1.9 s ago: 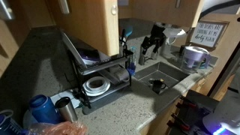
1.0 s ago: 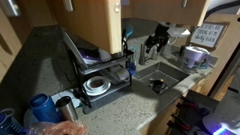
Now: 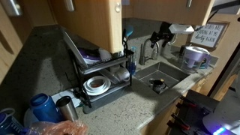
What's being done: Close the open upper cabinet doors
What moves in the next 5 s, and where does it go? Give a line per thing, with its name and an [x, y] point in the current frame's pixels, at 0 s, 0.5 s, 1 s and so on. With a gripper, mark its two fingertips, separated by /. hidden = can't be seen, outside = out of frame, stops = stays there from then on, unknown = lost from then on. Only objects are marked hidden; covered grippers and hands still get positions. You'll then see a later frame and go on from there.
gripper: [162, 46]/[152, 47] [167, 42]/[157, 42] [173, 35]/[162, 35] [179, 28]/[167, 28] [187, 17]/[174, 14] [191, 11]/[177, 7] [191, 11]/[178, 7] [210, 0]/outside outside outside outside

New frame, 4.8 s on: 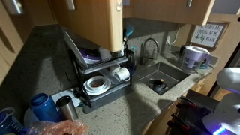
gripper: outside outside outside outside outside outside outside outside outside [199, 3]/[198, 2] [196, 7]/[196, 7]

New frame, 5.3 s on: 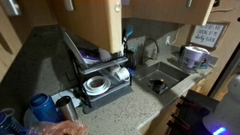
gripper: [195, 9]/[195, 9] [190, 13]/[190, 13] [200, 16]/[200, 15] [210, 16]/[210, 16] [210, 16]/[210, 16] [212, 16]/[212, 16] [223, 18]/[223, 18] outside outside outside outside

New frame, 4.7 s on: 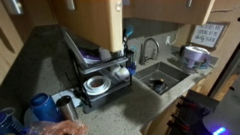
wooden cabinet door with metal handle: [173, 11] [173, 11] [173, 11] [174, 11] [174, 11] [177, 10] [179, 10] [179, 9] [178, 9] stops

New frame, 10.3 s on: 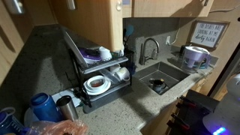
wooden cabinet door with metal handle: [172, 8] [169, 8] [165, 8] [163, 8] [161, 8] [157, 8] [154, 8] [151, 8] stops
gripper: outside outside [193, 3]/[193, 3] [193, 3]/[193, 3] outside [176, 4]/[176, 4] [173, 2]/[173, 2] [170, 2]/[170, 2] outside outside outside

